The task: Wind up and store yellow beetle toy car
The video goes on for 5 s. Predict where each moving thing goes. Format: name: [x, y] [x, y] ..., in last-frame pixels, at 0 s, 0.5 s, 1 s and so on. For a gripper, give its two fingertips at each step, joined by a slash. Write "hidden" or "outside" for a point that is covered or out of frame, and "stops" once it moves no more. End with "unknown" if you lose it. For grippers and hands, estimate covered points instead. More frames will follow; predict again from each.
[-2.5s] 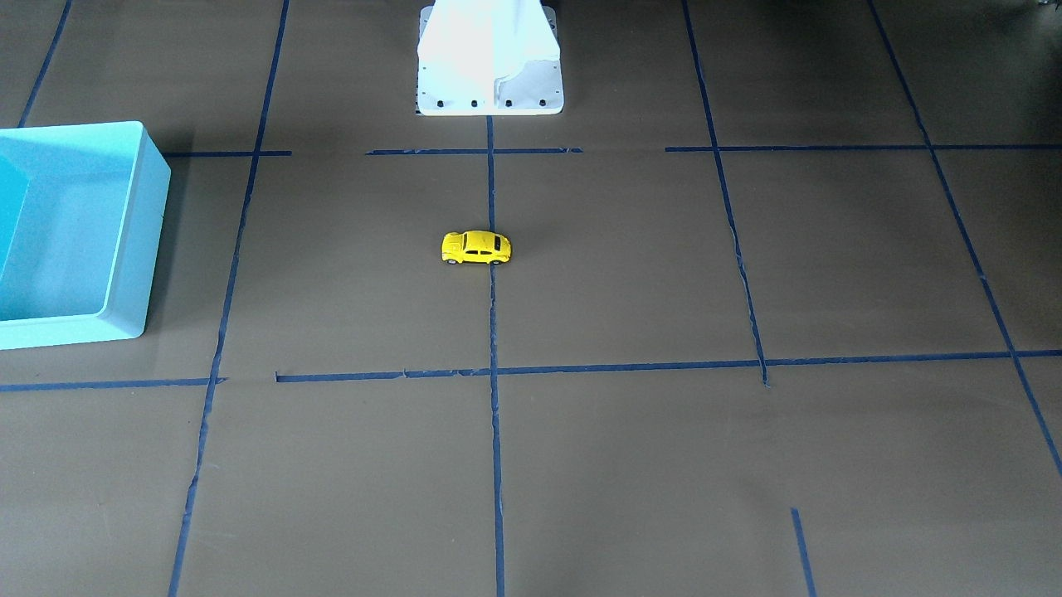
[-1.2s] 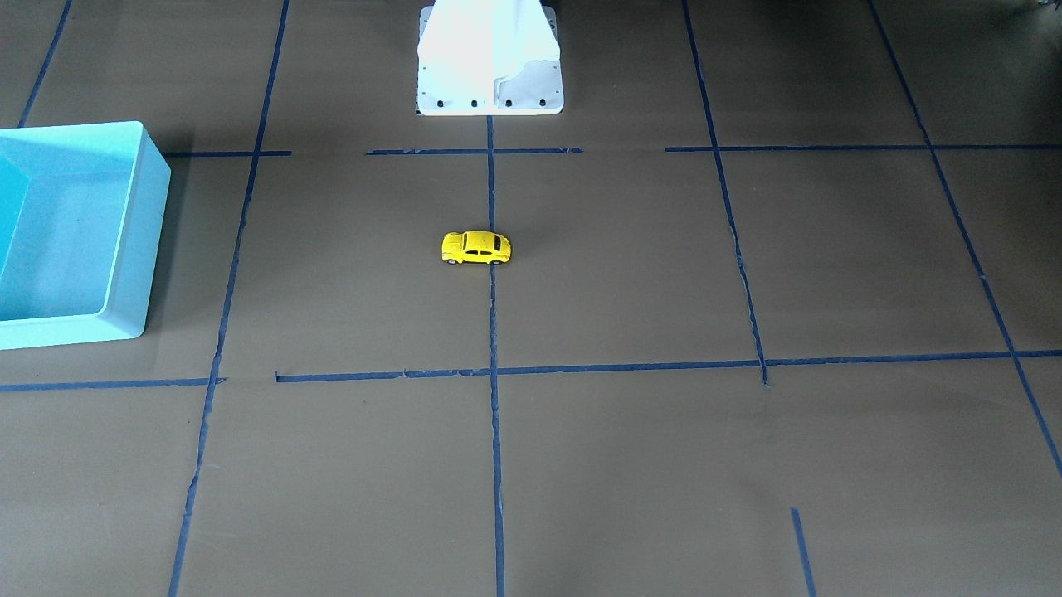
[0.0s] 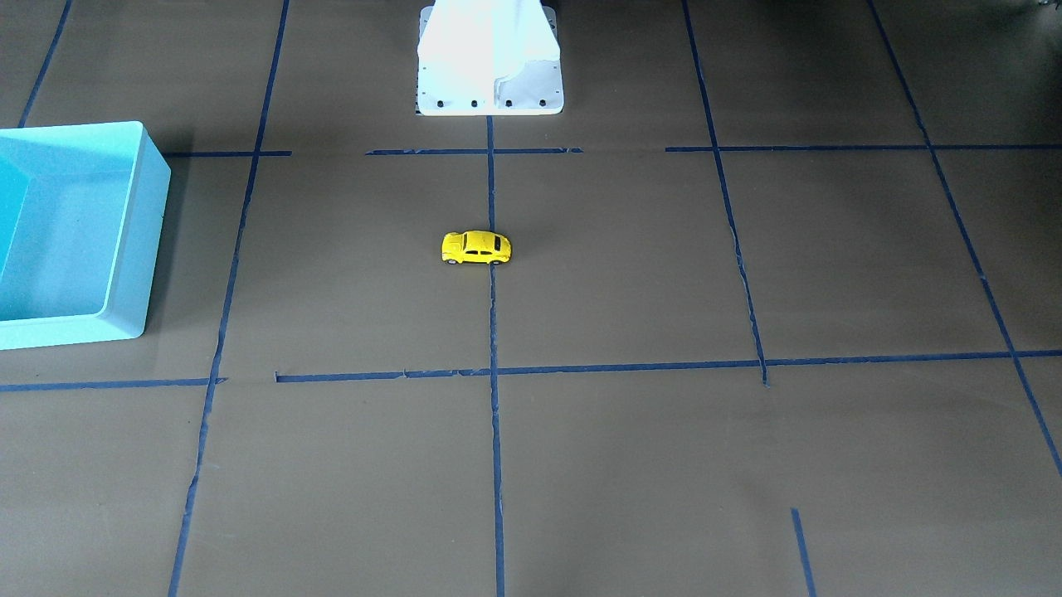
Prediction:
robot's left gripper: outside outside/[1021, 249] [939, 295]/[877, 253] [770, 294]/[727, 242] [622, 257]/[597, 201] [543, 218]/[527, 165] [512, 227]/[500, 178] [477, 227]/[473, 177] [482, 217]/[479, 169] [487, 240]/[486, 195] [475, 252]/[479, 207]

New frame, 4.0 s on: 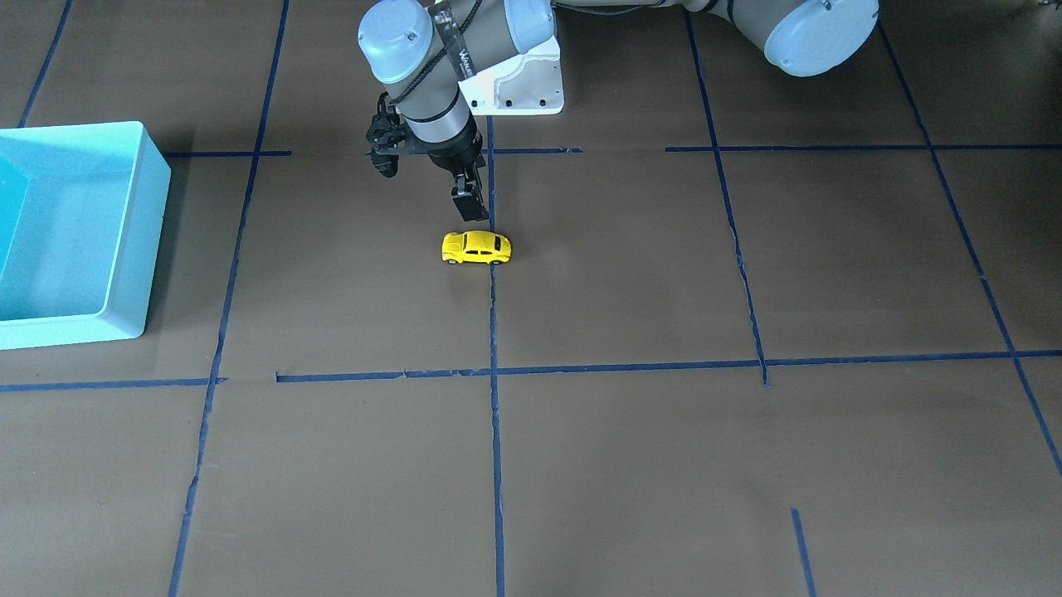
robot's left gripper: [482, 217]/[479, 169] [487, 240]/[486, 195] [475, 252]/[479, 207] [474, 259]/[478, 216] [473, 264]/[477, 223] [469, 265]/[473, 227] [471, 260]/[473, 237] [466, 261]/[471, 239] [499, 265]/[503, 243] [489, 253]/[493, 230] [481, 248]/[485, 226]

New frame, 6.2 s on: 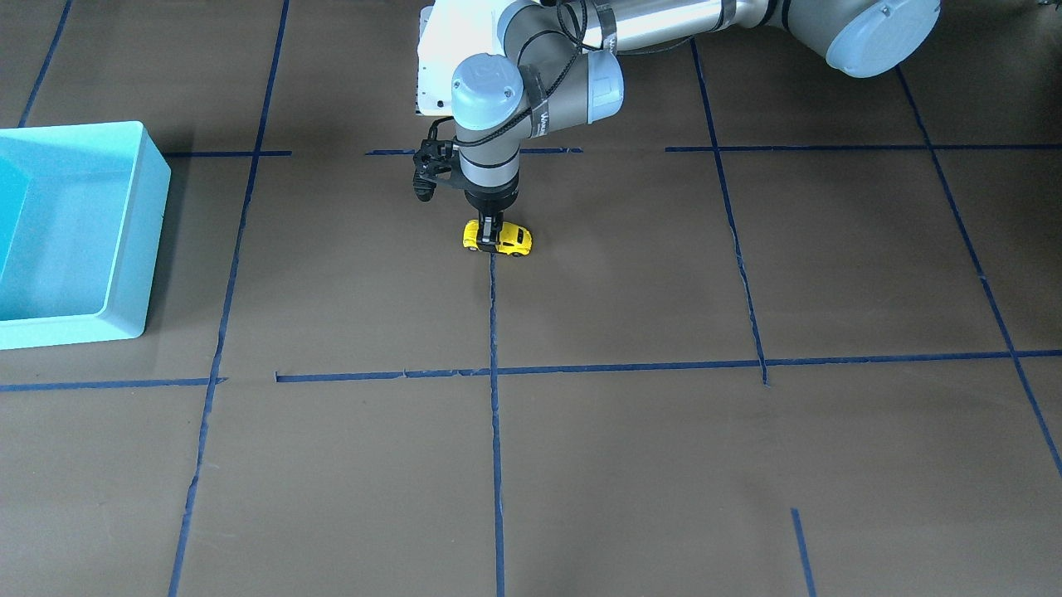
yellow beetle toy car: [496, 237] [533, 230] [514, 224] [385, 219] [256, 214] [230, 213] [204, 212] stops
robot's left gripper: [491, 249]/[495, 226] [522, 244]/[524, 222] [559, 237]/[562, 210] [599, 243]/[602, 198] [658, 242]/[655, 196] [816, 259]/[788, 211] [1049, 245]/[979, 204] outside/[1046, 174] outside/[1060, 192] outside outside
robot's right gripper: outside outside outside outside outside outside outside outside outside outside [118, 195]/[60, 253]

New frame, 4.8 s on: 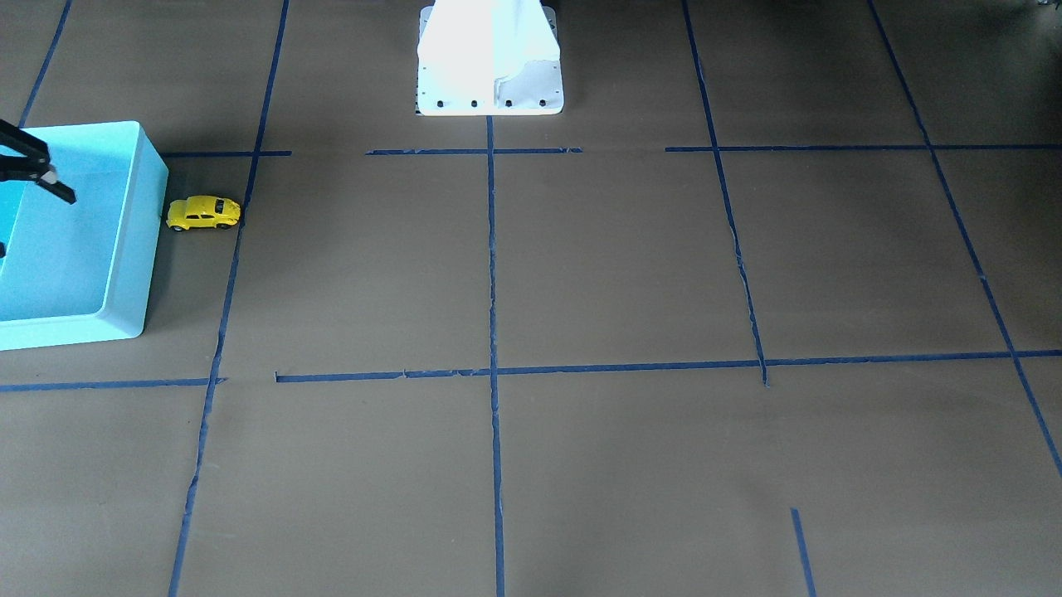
robot's right gripper: [75, 211]/[9, 264] [184, 173]/[138, 235] [223, 171]/[188, 228] [183, 185]/[163, 238] [195, 174]/[189, 223] [198, 170]/[197, 218] [196, 176]/[195, 224] [197, 180]/[197, 227] [202, 183]/[204, 230] [204, 190]/[205, 226] [203, 196]/[204, 219]

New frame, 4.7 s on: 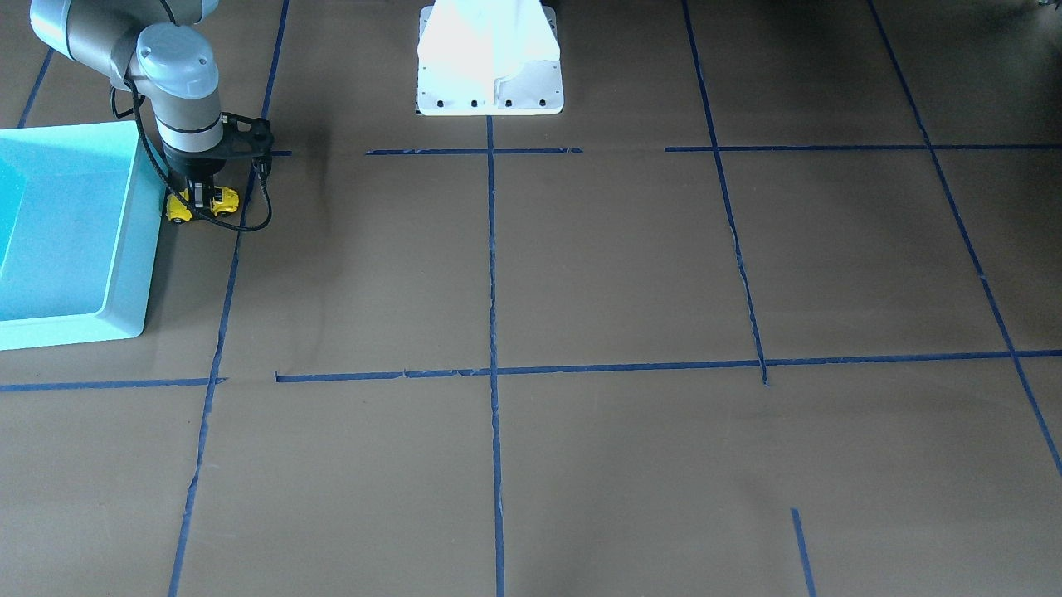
yellow beetle toy car: [202, 204] [179, 203] [156, 203] [118, 206] [51, 216] [29, 228] [37, 232] [46, 232] [55, 234] [64, 236] [72, 238]
robot's right gripper: [204, 196]/[206, 222] [205, 193]/[205, 217] [201, 193]/[201, 220] [108, 199]/[106, 227] [31, 213]/[28, 240] [26, 226]/[23, 253] [35, 230]/[32, 258] [43, 229]/[41, 256] [54, 209]/[51, 260] [46, 206]/[38, 264] outside

